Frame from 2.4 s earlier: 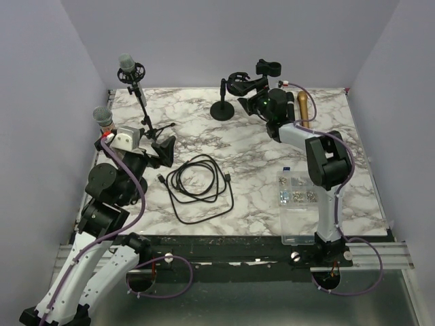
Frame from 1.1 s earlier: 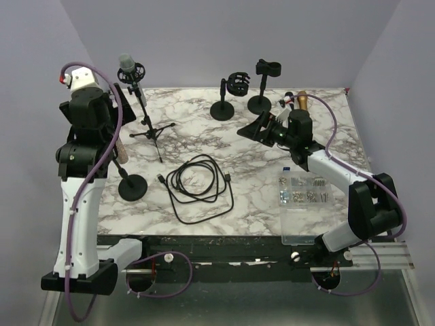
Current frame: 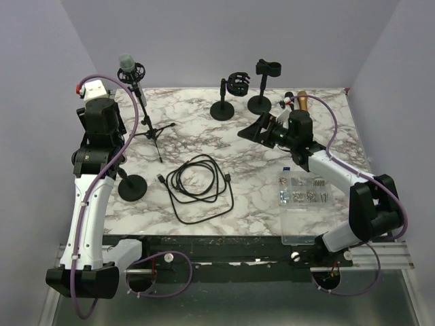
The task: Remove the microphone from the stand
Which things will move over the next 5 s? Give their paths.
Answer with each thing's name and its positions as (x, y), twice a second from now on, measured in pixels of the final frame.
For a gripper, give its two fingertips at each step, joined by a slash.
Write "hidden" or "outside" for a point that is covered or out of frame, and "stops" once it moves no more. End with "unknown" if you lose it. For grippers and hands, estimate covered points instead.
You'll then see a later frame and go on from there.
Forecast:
glittery microphone with mesh head: hidden hidden hidden (125, 135) (163, 134) (213, 135) hidden (278, 150) stops
black round-base stand with spring clip: (125, 170) (122, 171) (121, 169) (132, 165) (159, 162) (208, 160) (242, 163) (255, 170) (256, 174) stops
robot's left gripper: (98, 124)/(110, 120) (97, 125)/(109, 122) (96, 126)/(108, 123) (110, 121)/(123, 121) (154, 118)/(165, 123) (225, 121)/(233, 129) (269, 122)/(276, 132) (284, 143)/(290, 151) (281, 141)/(293, 154) (268, 130)/(289, 154) (238, 142)/(258, 164)
robot's right gripper: (239, 133)/(251, 138) (239, 134)/(252, 139) (239, 135)/(252, 140) (238, 137)/(251, 141) (246, 132)/(262, 135) (280, 125)/(301, 130) (304, 130)/(326, 137) (314, 140)/(336, 147) (310, 144)/(332, 150) (288, 152)/(308, 147) (275, 148)/(294, 137)

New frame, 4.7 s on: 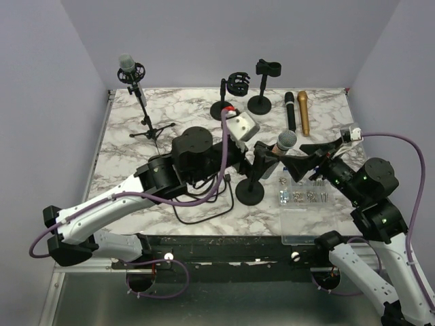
glittery microphone with mesh head: (278, 153) (278, 153) (278, 153) (277, 153) (276, 153) (276, 153) (279, 153) (293, 157) (302, 159) stops
robot's left gripper: (257, 134)/(277, 159) (228, 142)/(248, 162) (242, 142)/(255, 165) (257, 134)/(263, 160) (263, 141)/(266, 164) (264, 147)/(265, 156) (264, 147)/(265, 152) (263, 146)/(264, 151) (258, 139)/(265, 162) (233, 119)/(250, 141) (172, 122)/(198, 140)
robot's right gripper: (282, 155)/(301, 145) (272, 145)/(290, 135) (272, 141)/(283, 133) (272, 140)/(282, 133) (272, 141)/(282, 134) (272, 140)/(282, 133) (273, 139)/(283, 133) (292, 142)/(304, 138) (301, 143)/(315, 140) (300, 140)/(315, 140) (299, 134)/(314, 138)

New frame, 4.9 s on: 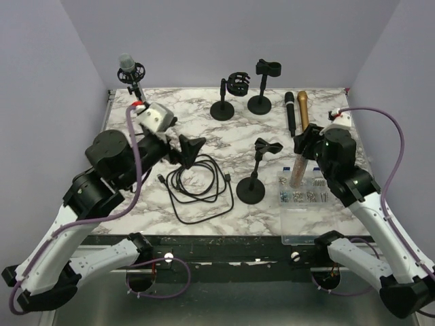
glittery microphone with mesh head: (302, 161) (309, 139) (315, 129) (318, 124) (320, 122) (320, 121) (320, 120) (319, 120) (322, 120) (325, 120) hidden
robot's left gripper: (180, 119)/(206, 138) (159, 135)/(186, 149) (151, 132)/(180, 144) (152, 131)/(181, 142) (157, 131)/(185, 143) (158, 131)/(186, 142) (159, 131)/(186, 142) (161, 132)/(188, 143) (165, 133)/(192, 145) (168, 134)/(194, 146) (172, 136)/(198, 148)
robot's right gripper: (298, 137)/(313, 140) (302, 110)/(318, 114) (323, 103)/(336, 107) (314, 97)/(326, 99) (317, 99)/(328, 101) (313, 101)/(324, 102) (309, 102)/(322, 104) (310, 101)/(326, 105) (315, 93)/(333, 102) (289, 111)/(302, 122) (282, 122)/(296, 121)

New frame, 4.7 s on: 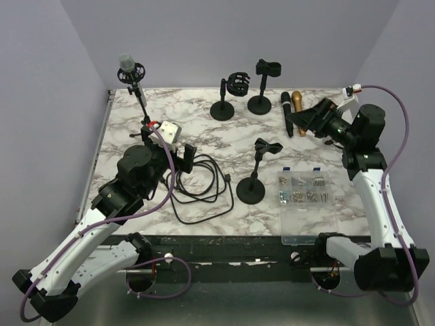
black round-base stand with spring clip: (256, 173) (256, 173) (255, 173) (255, 173) (255, 174) (254, 179) stops
robot's left gripper: (170, 135)/(196, 147) (172, 137)/(198, 149) (173, 137)/(198, 149) (173, 137)/(198, 149) (173, 137)/(198, 149) (173, 137)/(198, 149) (155, 119)/(183, 124) (120, 84)/(145, 74) (113, 56)/(137, 48) (114, 59)/(134, 55) (122, 59)/(130, 57)
robot's right gripper: (288, 115)/(300, 120) (264, 130)/(279, 127) (249, 139)/(266, 135) (250, 140)/(263, 136) (245, 148)/(261, 145) (243, 157)/(264, 152) (234, 143)/(257, 137) (236, 148)/(259, 141) stops

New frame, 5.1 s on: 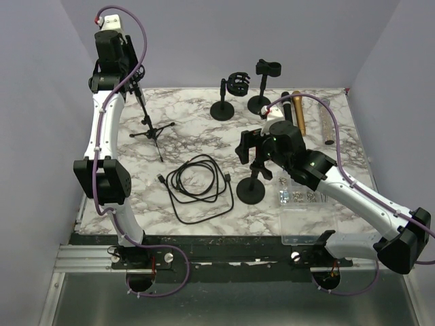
silver microphone: (134, 79) (135, 60) hidden (161, 72) (202, 115) (214, 128) (214, 133) (215, 137) stops
robot's left gripper: (122, 57)/(131, 56) (120, 38)/(131, 38) (105, 3)/(121, 3) (149, 38)/(160, 36) (189, 90)/(196, 86) (199, 113)/(205, 108) (198, 115)/(204, 110) (194, 117)/(207, 107) (186, 100)/(203, 92) (157, 109)/(179, 113) (132, 126)/(153, 128)
robot's right gripper: (237, 149)/(260, 142) (237, 149)/(261, 142) (238, 148)/(262, 141) (243, 147)/(267, 140) (249, 147)/(273, 141) (250, 148)/(274, 143) (249, 149)/(273, 144) (249, 149)/(273, 144) (248, 151)/(272, 146) (246, 153)/(269, 148) (246, 154)/(268, 148)

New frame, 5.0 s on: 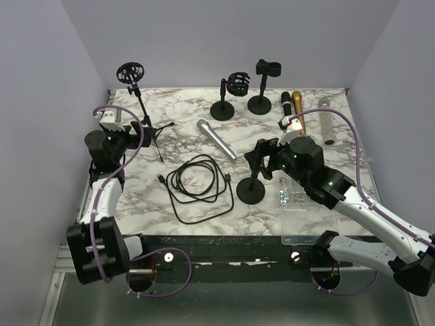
robot's left gripper: (133, 125)/(152, 126) (133, 123)/(140, 121) (140, 120)/(146, 118) (142, 122)/(146, 120) (144, 121)/(146, 120) (146, 121)/(147, 120) (148, 126)/(147, 124) (147, 124)/(146, 122) (149, 131)/(144, 116) (142, 132)/(154, 124) (144, 132)/(155, 129)

